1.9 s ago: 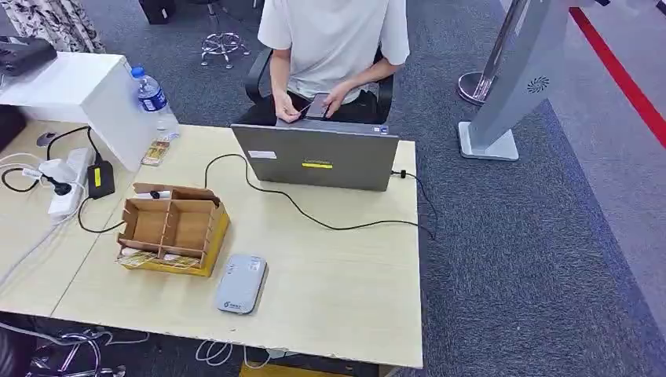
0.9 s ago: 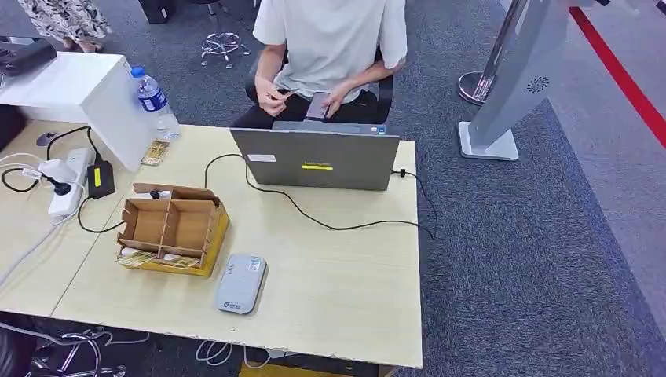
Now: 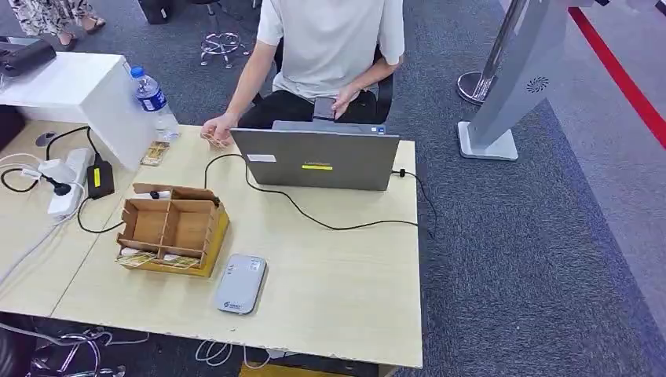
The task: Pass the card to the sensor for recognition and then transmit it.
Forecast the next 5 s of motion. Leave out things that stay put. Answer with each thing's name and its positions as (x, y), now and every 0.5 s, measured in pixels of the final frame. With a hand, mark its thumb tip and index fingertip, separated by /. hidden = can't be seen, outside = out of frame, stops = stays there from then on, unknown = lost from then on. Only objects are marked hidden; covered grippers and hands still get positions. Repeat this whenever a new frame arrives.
yellow printed card: (212, 139) (212, 139) (212, 139) (206, 132) (181, 108) hidden hidden hidden (196, 184) (212, 236) (210, 259)
robot hand: outside outside (54, 170)/(7, 151) (122, 105)/(49, 51) (144, 62)/(108, 0) (164, 30)/(140, 0) (181, 4)/(169, 0) (191, 4)/(181, 0) (206, 181)/(205, 165) (216, 233)/(213, 222) (213, 258)/(213, 246)
human hand on the left: (215, 136)/(204, 134) (214, 136)/(203, 134) (214, 136)/(202, 134) (207, 130)/(196, 130) (178, 95)/(172, 101) (182, 44)/(178, 52) (205, 19)/(202, 28) (304, 100)/(302, 107) (313, 96)/(305, 111) (316, 99)/(305, 115) (322, 91)/(310, 109)
human hand on the right: (334, 107)/(336, 118) (330, 106)/(332, 116) (328, 105)/(332, 116) (321, 98)/(332, 116) (327, 99)/(330, 114) (330, 100)/(334, 114) (333, 99)/(337, 113) (339, 96)/(339, 110) (334, 98)/(331, 108) stops

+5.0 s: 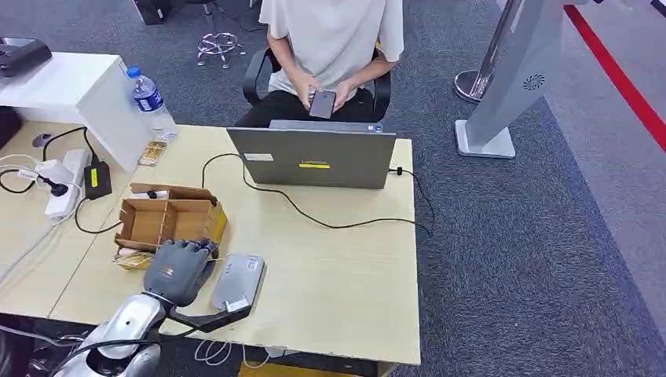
yellow printed card: (210, 259) (222, 272) (234, 274) (212, 198) (155, 20) (182, 58) (209, 97) (203, 140) (191, 146) stops
robot hand: (213, 258)/(213, 246) (222, 271)/(224, 258) (234, 274)/(235, 261) (211, 200)/(210, 186) (152, 27)/(147, 12) (157, 25)/(144, 6) (161, 23)/(140, 0) (191, 160)/(185, 101) (198, 322)/(222, 270) (187, 311)/(200, 255) (180, 294)/(185, 236)
human hand on the left: (322, 91)/(310, 109) (321, 92)/(309, 111) (314, 96)/(308, 113) (274, 81)/(270, 98) (183, 36)/(178, 58) (189, 64)/(184, 80) (196, 92)/(189, 102) (197, 140)/(188, 146) (195, 152)/(182, 157) (288, 101)/(283, 116) (323, 91)/(318, 112)

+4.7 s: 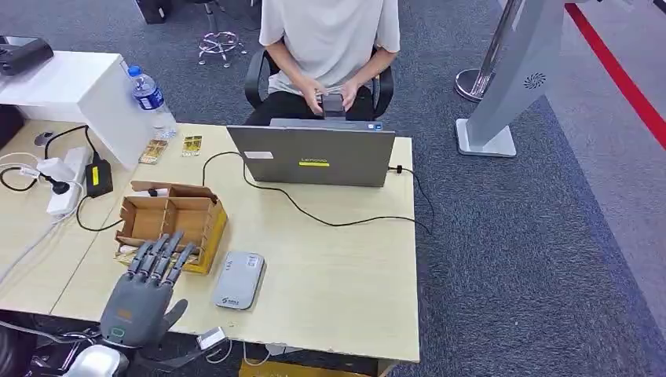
yellow printed card: (181, 260) (181, 260) (181, 260) (181, 260) (181, 260) (181, 260) (183, 257) (164, 198) (143, 69) (177, 70) (210, 98)
robot hand: (184, 303)/(193, 246) (177, 288)/(180, 230) (175, 284)/(177, 227) (174, 280)/(174, 226) (175, 272)/(175, 238) (177, 265)/(177, 250) (177, 261)/(177, 249) (156, 213)/(156, 203) (142, 77)/(139, 64) (174, 77)/(170, 57) (185, 91)/(173, 34)
human hand on the left: (324, 93)/(319, 112) (323, 91)/(316, 111) (322, 89)/(313, 111) (322, 89)/(310, 111) (325, 91)/(310, 111) (328, 93)/(309, 111) (327, 92)/(308, 110) (319, 95)/(311, 112) (235, 85)/(232, 94) (179, 62)/(179, 75) (202, 92)/(195, 101)
human hand on the right: (341, 95)/(346, 110) (340, 94)/(342, 110) (332, 93)/(337, 112) (326, 92)/(333, 112) (328, 92)/(333, 111) (330, 93)/(333, 110) (330, 93)/(332, 110) (336, 99)/(336, 112) (335, 98)/(333, 111) (337, 98)/(336, 110) (337, 97)/(341, 107)

